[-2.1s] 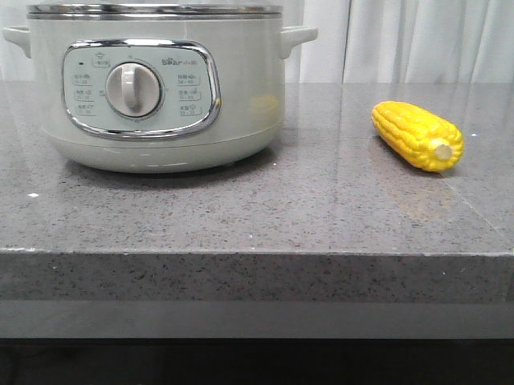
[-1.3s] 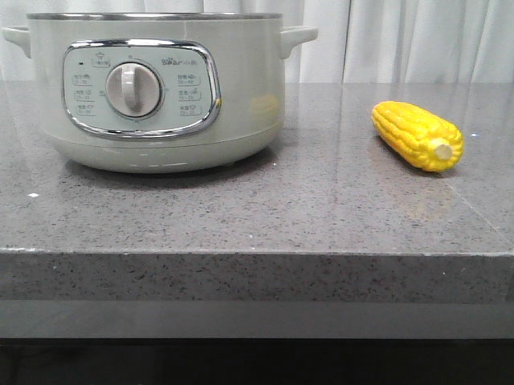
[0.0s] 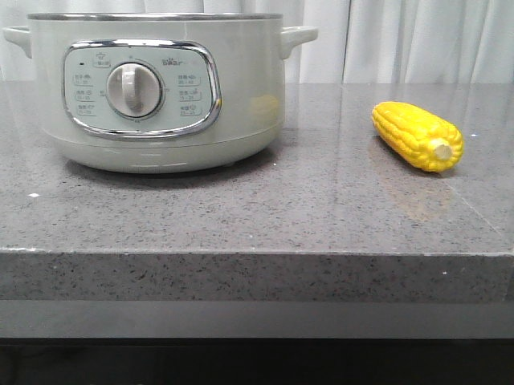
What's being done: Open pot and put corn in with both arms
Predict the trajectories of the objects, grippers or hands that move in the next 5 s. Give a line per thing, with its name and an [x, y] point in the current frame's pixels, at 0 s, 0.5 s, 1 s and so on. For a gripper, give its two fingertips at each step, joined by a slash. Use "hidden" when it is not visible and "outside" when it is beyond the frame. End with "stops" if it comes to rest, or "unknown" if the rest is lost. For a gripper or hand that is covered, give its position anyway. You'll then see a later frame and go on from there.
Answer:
robot's right gripper: outside [428, 78]/[488, 87] [389, 131]/[440, 139] [405, 62]/[440, 69] outside [170, 40]/[204, 47] [168, 10]/[217, 22] outside outside outside outside

